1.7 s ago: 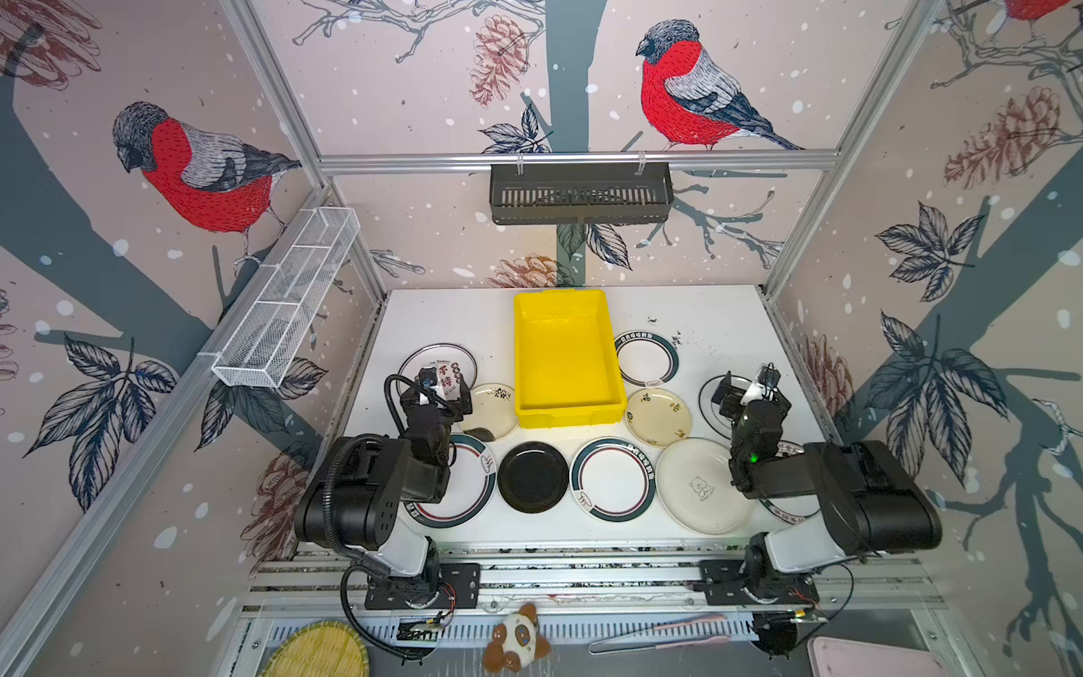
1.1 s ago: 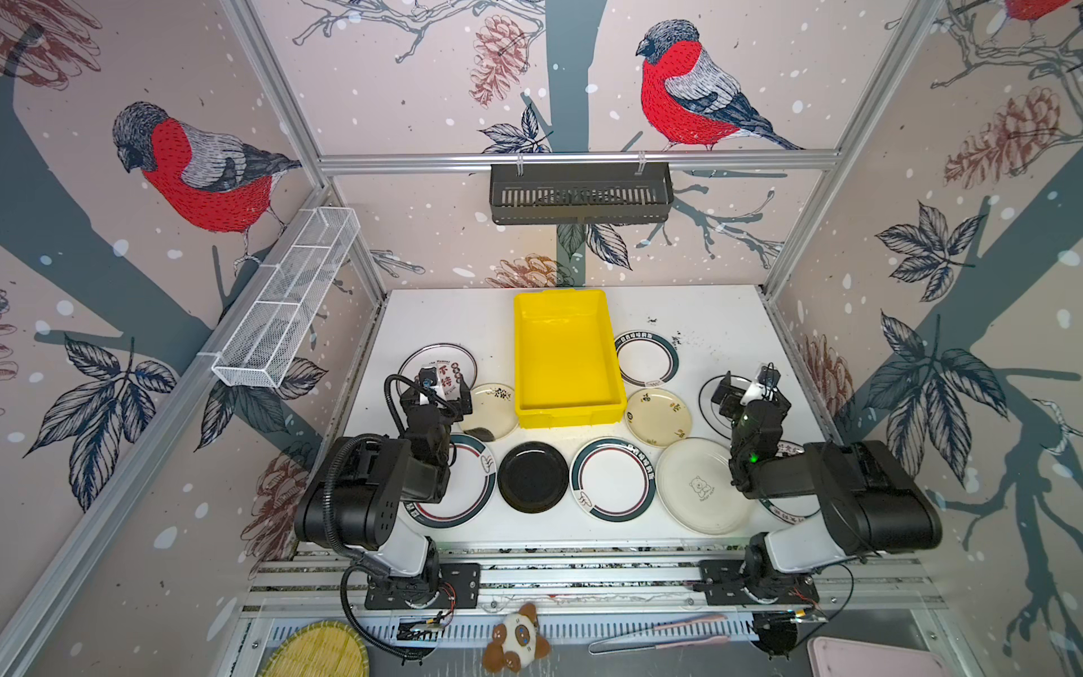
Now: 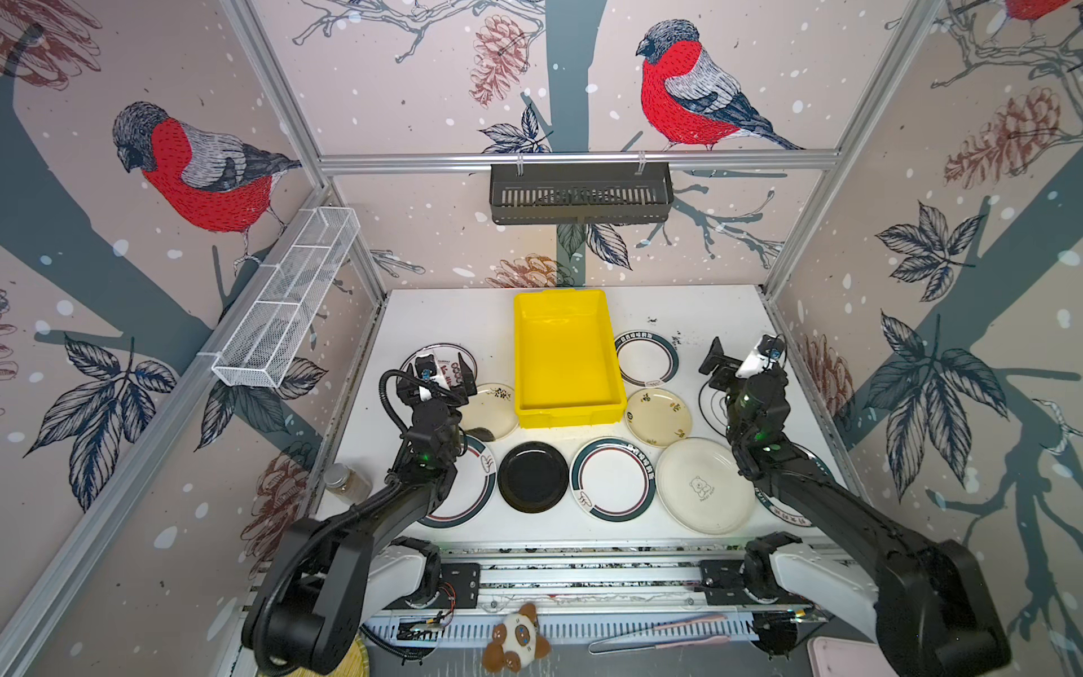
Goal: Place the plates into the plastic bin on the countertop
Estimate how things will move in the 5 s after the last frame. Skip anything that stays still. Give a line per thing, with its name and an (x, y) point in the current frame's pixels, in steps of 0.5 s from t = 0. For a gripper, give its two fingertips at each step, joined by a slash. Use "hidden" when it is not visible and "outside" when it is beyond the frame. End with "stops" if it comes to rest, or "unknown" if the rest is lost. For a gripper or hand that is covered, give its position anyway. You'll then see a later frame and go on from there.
small green-rimmed white plate: (645, 359) (645, 359) (645, 359) (645, 359) (645, 359) (643, 359) (642, 357) (657, 351) (672, 344) (654, 345) (634, 354)
robot's left gripper: (412, 365)/(458, 355) (432, 369)/(476, 359) (447, 369)/(490, 363) (451, 366)/(494, 360) (465, 361)/(506, 359) (475, 365)/(515, 365) (476, 366)/(516, 365) (477, 367)/(517, 367) (498, 362)/(537, 364) (552, 355)/(583, 360) (576, 353)/(597, 355)
robot's right gripper: (716, 340)/(761, 354) (690, 362)/(724, 376) (676, 344)/(701, 362) (673, 348)/(688, 361) (670, 360)/(681, 369) (667, 363)/(674, 368) (669, 362)/(670, 363) (688, 360)/(689, 361) (707, 351)/(709, 352) (684, 348)/(685, 349) (666, 352)/(667, 352)

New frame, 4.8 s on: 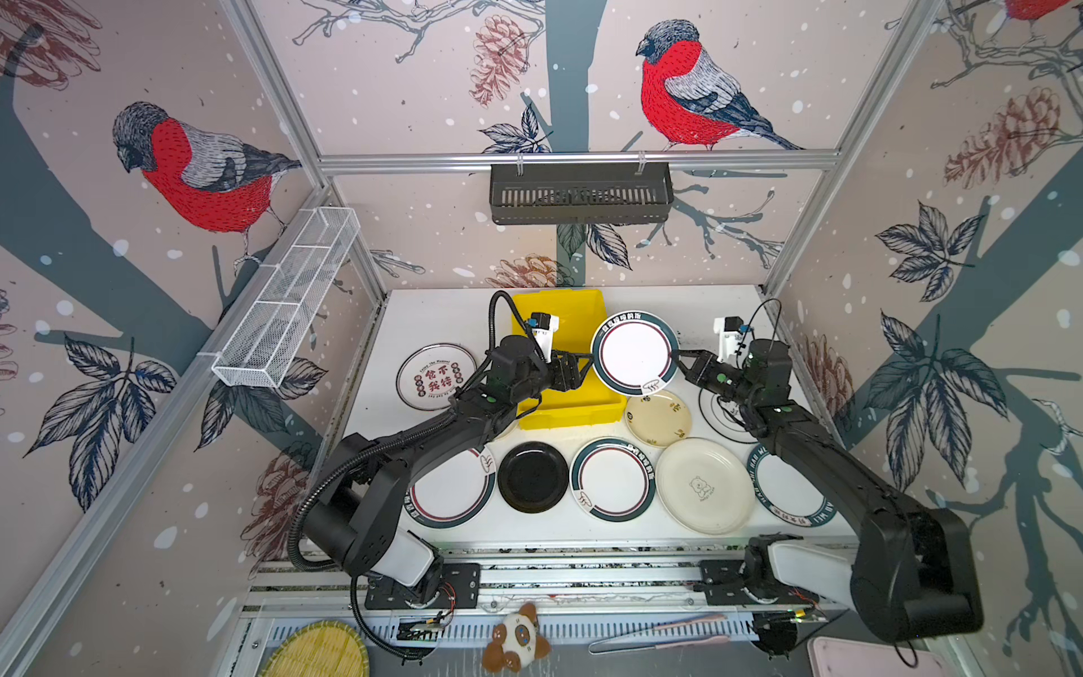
small green-rimmed white plate: (636, 354) (629, 355) (623, 355) (595, 337) (569, 326) (562, 329) (567, 335) (569, 339) (565, 342) stops
robot's left gripper: (570, 354)/(594, 357) (585, 353)/(598, 354) (594, 351)/(596, 351) (587, 345)/(589, 345) (543, 322)/(545, 321) (540, 327)/(543, 326) (546, 332)/(549, 331) (541, 335)/(558, 329) (536, 323)/(568, 316) (536, 319)/(572, 315) (530, 338)/(566, 339)
robot's right gripper: (671, 353)/(672, 354) (660, 352)/(661, 352) (650, 350)/(659, 355) (655, 344)/(676, 351) (663, 348)/(689, 354) (670, 355)/(699, 363) (675, 362)/(706, 372) (676, 364)/(707, 375) (684, 368)/(714, 381) (677, 383)/(707, 396) (679, 407)/(699, 416)

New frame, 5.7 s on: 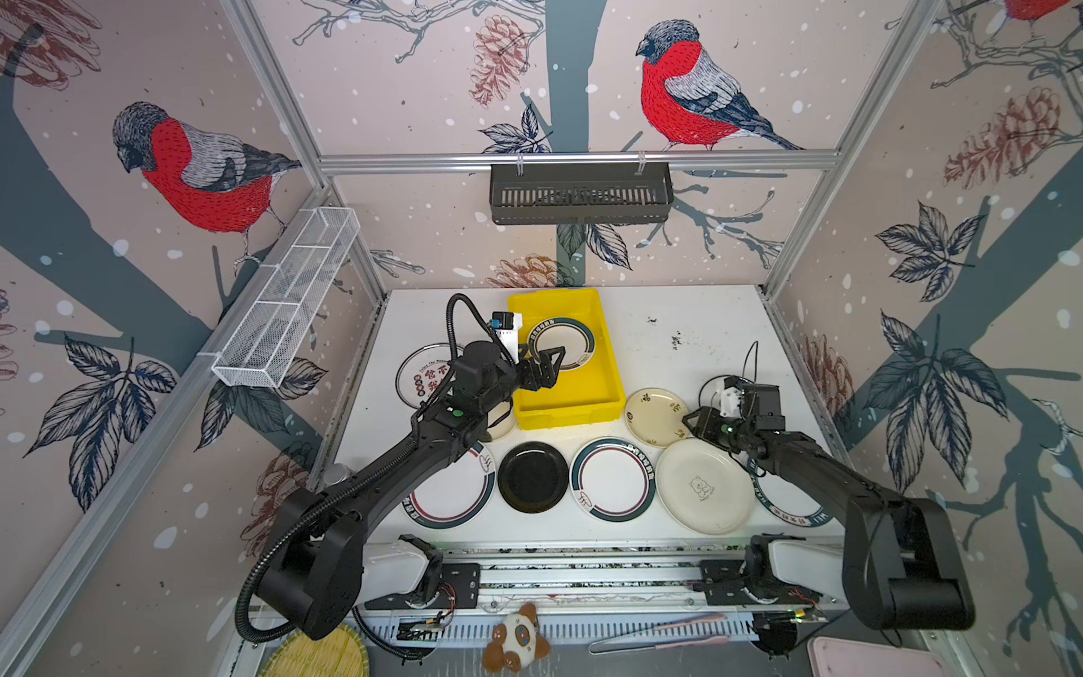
small cream patterned plate: (658, 416) (658, 416) (658, 416) (658, 416) (658, 416) (655, 408) (665, 384) (664, 366) (646, 370) (638, 372) (635, 372)
robot's left gripper: (529, 346)/(563, 350) (533, 344)/(566, 348) (533, 345)/(567, 349) (533, 343)/(567, 347) (526, 344)/(563, 348) (523, 344)/(560, 349) (524, 346)/(561, 351) (548, 354)/(578, 360) (581, 361)/(599, 363) (602, 363)/(617, 366) (610, 366)/(614, 367)
robot's right gripper: (683, 419)/(697, 426) (682, 419)/(694, 426) (681, 419)/(690, 424) (680, 418)/(688, 422) (681, 416)/(686, 419) (682, 410)/(684, 411) (694, 390)/(696, 392) (693, 372)/(695, 373) (676, 371)/(678, 372) (667, 372)/(669, 373) (664, 372)/(667, 373)

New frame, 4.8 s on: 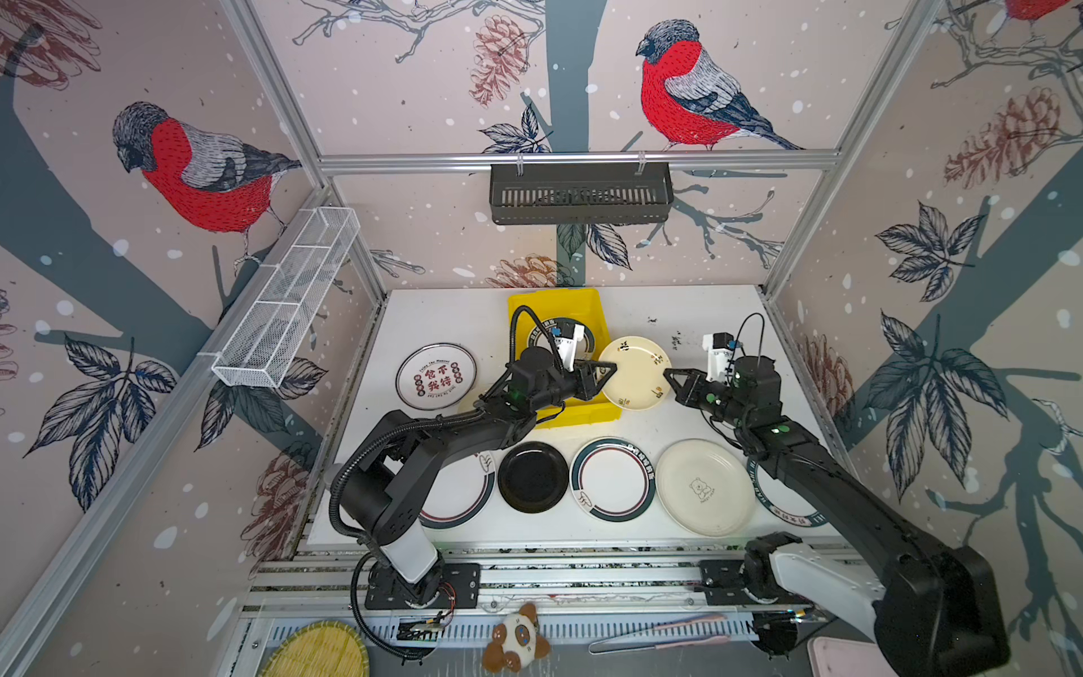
small cream patterned plate: (635, 372) (633, 369) (609, 350) (563, 334) (558, 329) (557, 332) stops
robot's left gripper: (608, 366)/(616, 367) (611, 363)/(613, 364) (586, 342)/(588, 342) (540, 329)/(543, 328) (538, 327)/(540, 326) (540, 325)/(543, 324) (533, 328)/(556, 324) (531, 326)/(565, 320) (544, 316)/(579, 316) (534, 347)/(568, 352) (536, 356)/(568, 362)
robot's right gripper: (665, 372)/(667, 372) (660, 370)/(671, 372) (659, 367)/(686, 372) (662, 365)/(691, 372) (667, 366)/(697, 374) (673, 370)/(704, 378) (676, 372)/(707, 380) (682, 375)/(714, 387) (723, 389)/(756, 413) (753, 388)/(785, 416) (764, 399)/(791, 428)

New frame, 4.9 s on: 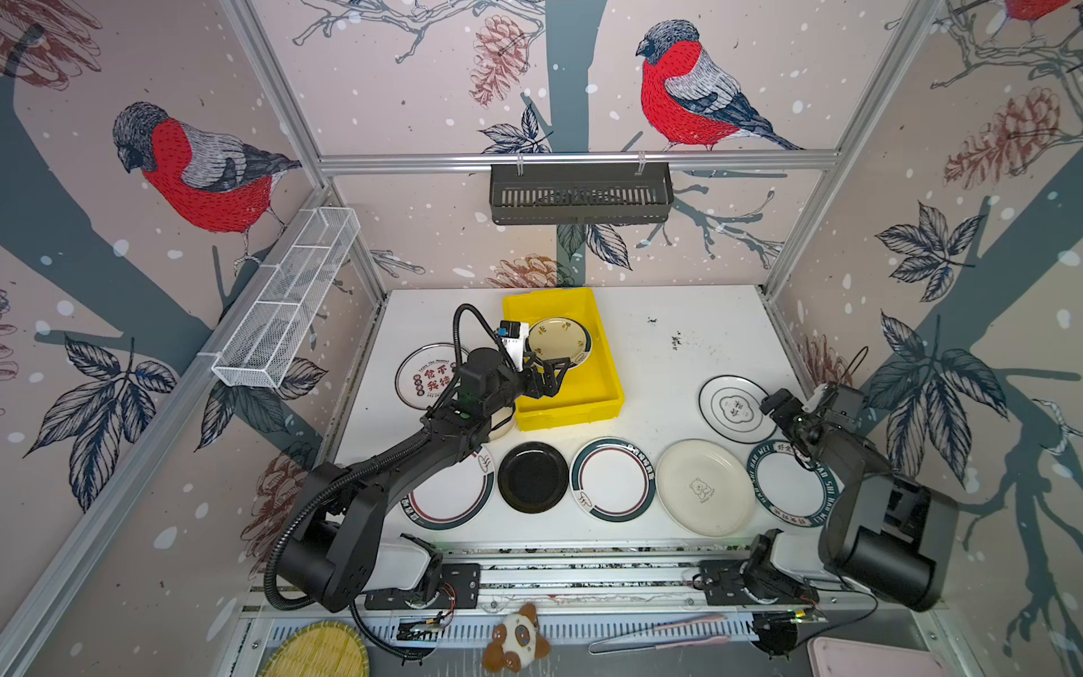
white plate with thin dark rim: (738, 408) (738, 408) (732, 405) (718, 398) (710, 394) (704, 391) (701, 388) (707, 370) (676, 350) (662, 350) (658, 354)
robot's left gripper: (537, 355)/(569, 361) (535, 360)/(566, 365) (537, 363)/(568, 368) (538, 362)/(568, 367) (538, 361)/(569, 366) (539, 362)/(569, 366) (545, 363)/(573, 368) (559, 362)/(588, 368) (595, 360)/(620, 366) (610, 350)/(628, 354) (621, 346)/(631, 348)
robot's right gripper: (764, 400)/(791, 429) (764, 403)/(783, 424) (753, 402)/(768, 418) (744, 402)/(753, 411) (737, 403)/(742, 407) (732, 403)/(735, 405) (732, 400)/(734, 402) (741, 382)/(743, 383) (714, 357)/(716, 358) (700, 357)/(702, 358) (696, 358)/(697, 359)

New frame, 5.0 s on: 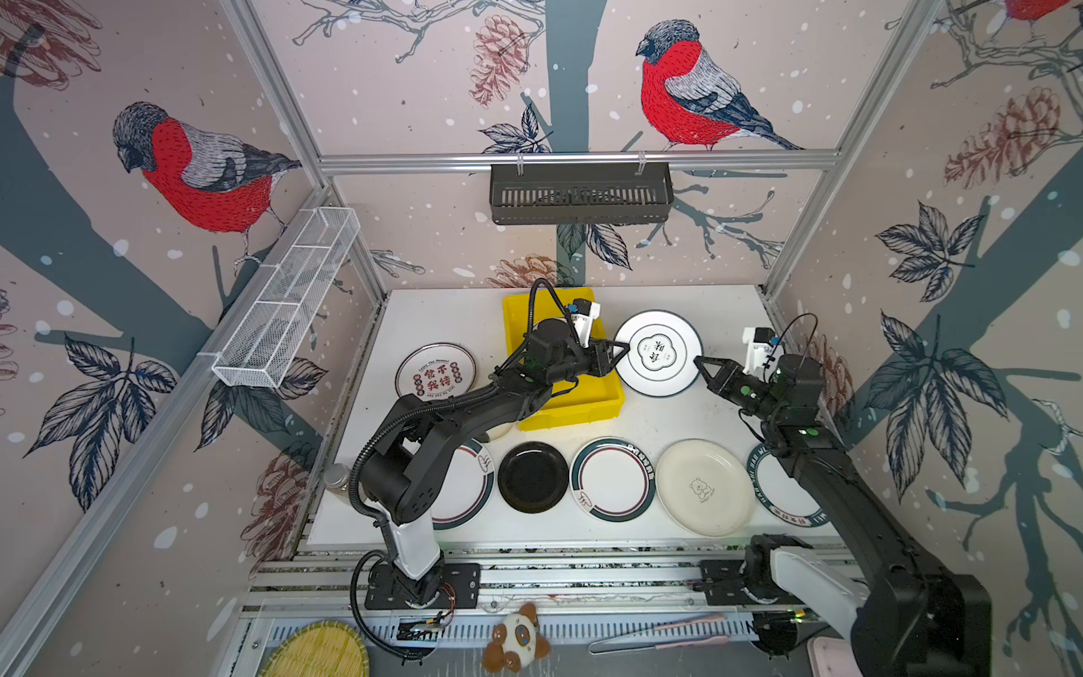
white plate with thin dark rim: (658, 354) (660, 359) (619, 337) (585, 332) (554, 333) stops
robot's left gripper: (622, 346)/(630, 347) (627, 348)/(628, 348) (597, 330)/(598, 330) (534, 328)/(536, 328) (525, 329)/(527, 329) (527, 331)/(530, 330) (520, 331)/(536, 327) (517, 327)/(549, 322) (520, 323)/(556, 321) (519, 333)/(557, 335) (513, 353)/(552, 356)
robot's right gripper: (696, 359)/(697, 359) (689, 358)/(700, 363) (689, 356)/(710, 365) (690, 358)/(713, 367) (692, 364)/(717, 373) (694, 368)/(721, 378) (694, 370)/(720, 379) (693, 370)/(720, 380) (691, 371)/(717, 383) (674, 382)/(699, 394) (660, 422)/(690, 431)

